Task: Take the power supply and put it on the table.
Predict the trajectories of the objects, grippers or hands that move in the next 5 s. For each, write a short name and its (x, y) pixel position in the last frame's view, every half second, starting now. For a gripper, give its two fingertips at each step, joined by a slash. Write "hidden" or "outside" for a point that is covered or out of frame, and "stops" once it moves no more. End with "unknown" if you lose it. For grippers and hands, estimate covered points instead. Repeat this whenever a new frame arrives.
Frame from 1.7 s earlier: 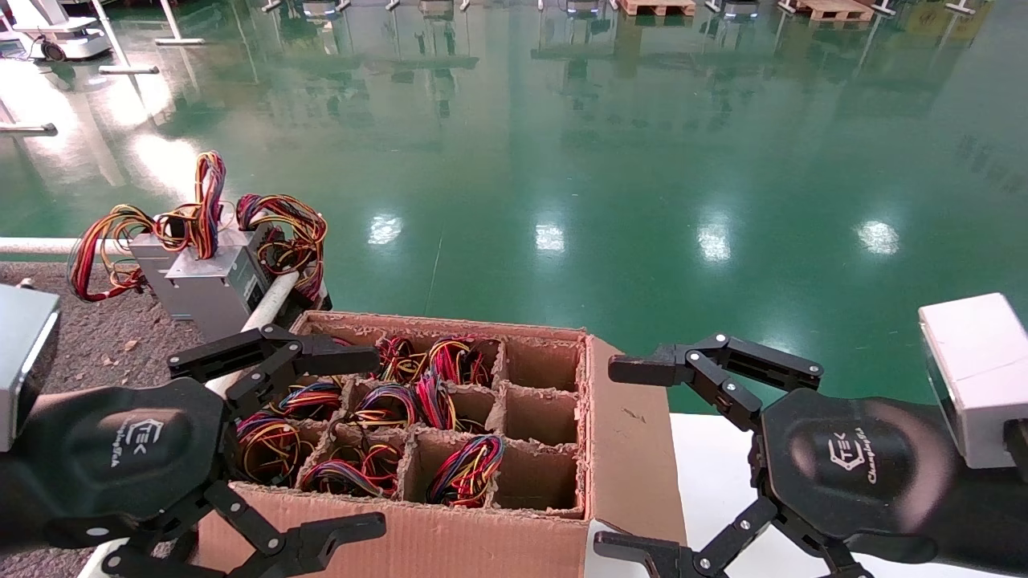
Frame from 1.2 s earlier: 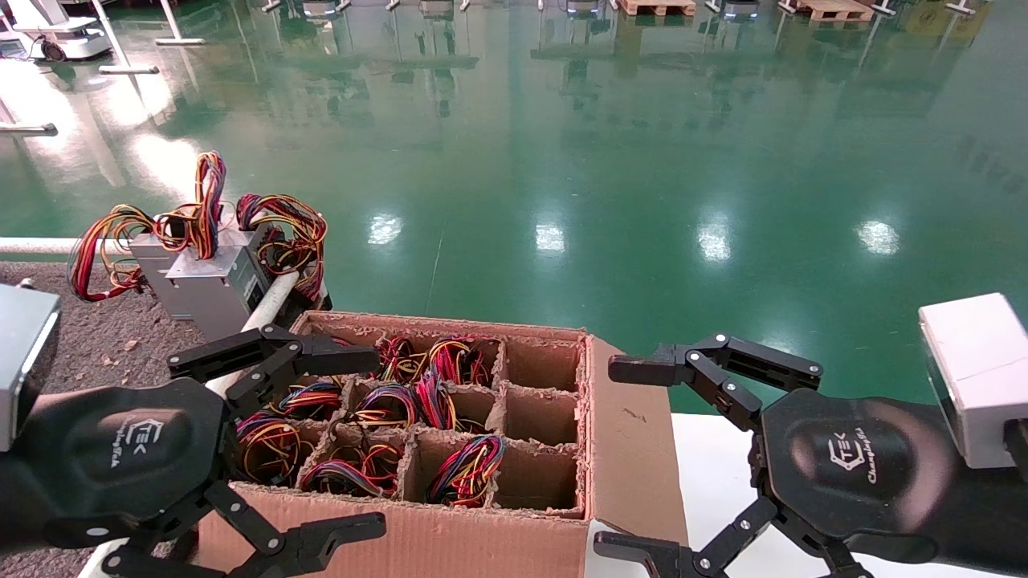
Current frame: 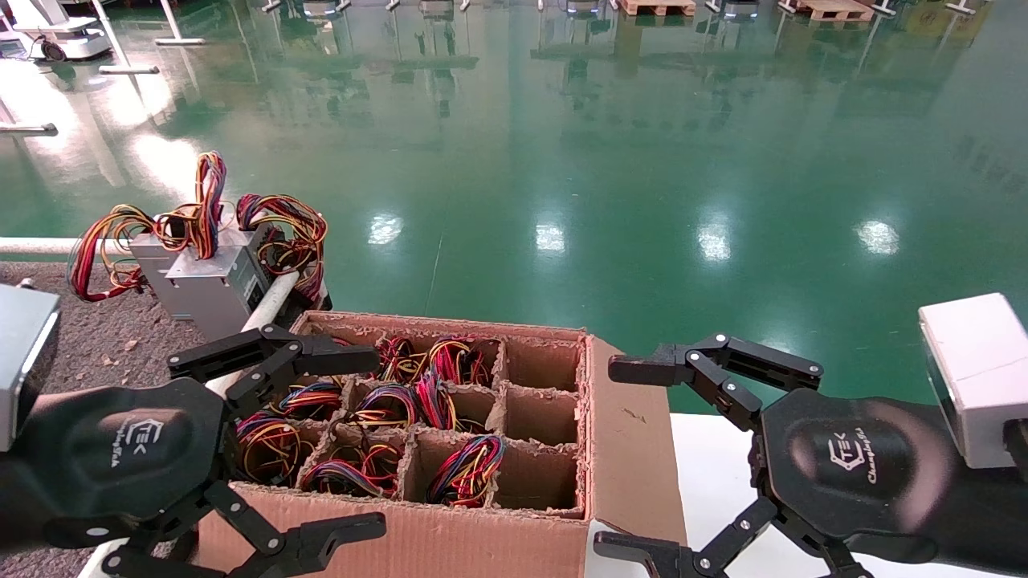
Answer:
robot's left gripper: (387, 481)/(383, 351) (387, 481)/(383, 352) (387, 481)/(382, 351) (387, 481)/(383, 352) (387, 481)/(383, 352) (387, 481)/(383, 352) (387, 481)/(383, 351) (387, 481)/(383, 352) (385, 481)/(381, 351) (392, 451)/(388, 346) (475, 449)/(466, 373)
robot's right gripper: (652, 502)/(654, 367) (652, 502)/(654, 367) (652, 502)/(654, 367) (652, 502)/(654, 367) (650, 498)/(652, 369) (638, 479)/(641, 381) (627, 448)/(629, 405) (626, 430)/(626, 421) (626, 429)/(626, 422) (626, 432)/(626, 419) (628, 453)/(631, 401)

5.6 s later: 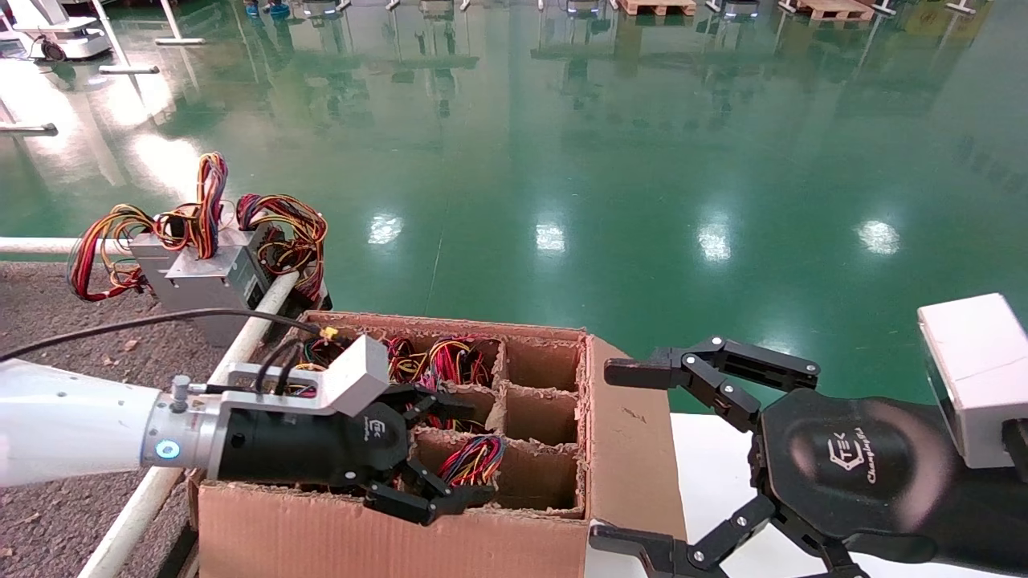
grey power supply with coloured cables: (463, 480) (463, 480) (463, 481) (463, 482) (453, 450) (411, 350) (247, 331) (107, 325) (140, 333) (120, 314) (119, 311)
robot's left gripper: (503, 464)/(490, 398) (512, 460)/(500, 408) (514, 459)/(508, 431) (510, 439)/(507, 428) (486, 331)/(483, 322) (389, 173)/(385, 164) (183, 69)/(177, 59) (25, 120)/(18, 112) (24, 128)/(16, 120) (22, 129)/(13, 122) (42, 147)/(33, 140)

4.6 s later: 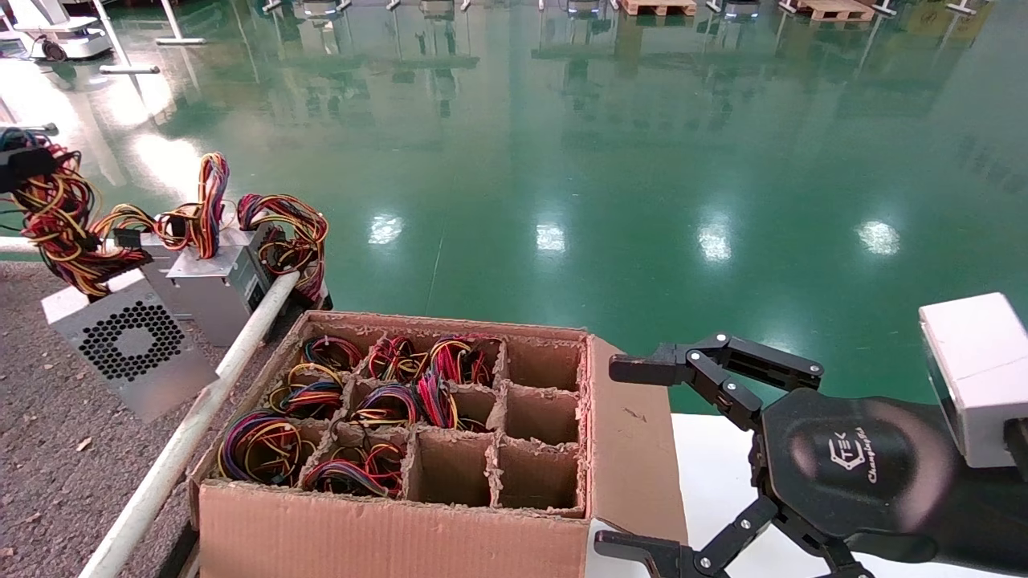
grey power supply with coloured cables: (112, 310) (120, 311) (128, 291) (164, 300) (184, 301) (193, 303) (195, 304) (196, 306) (199, 309) (212, 315) (215, 316)
robot's left gripper: (25, 135)/(16, 127) (46, 146)/(36, 140) (64, 144)/(54, 139) (107, 158)/(99, 153) (158, 174)/(150, 169) (190, 184)/(183, 180) (200, 185)/(193, 181) (204, 186)/(195, 180) (210, 191)/(184, 175) (215, 200)/(167, 169) (216, 204)/(158, 167)

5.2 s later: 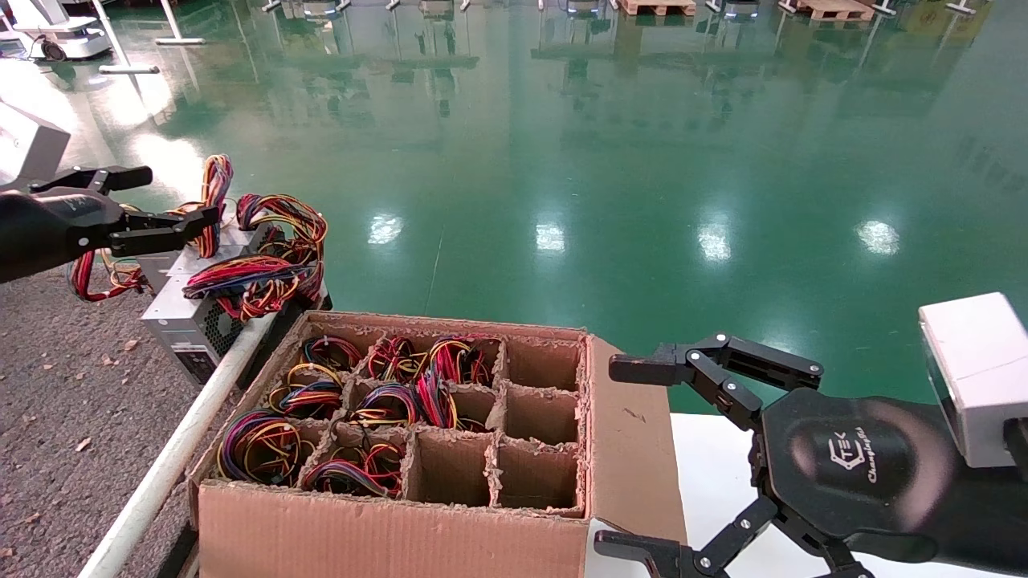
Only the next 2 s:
robot's left gripper: (216, 204)/(157, 167) (216, 204)/(157, 167) (216, 203)/(157, 165) (215, 170)/(153, 130) (204, 100)/(135, 55)

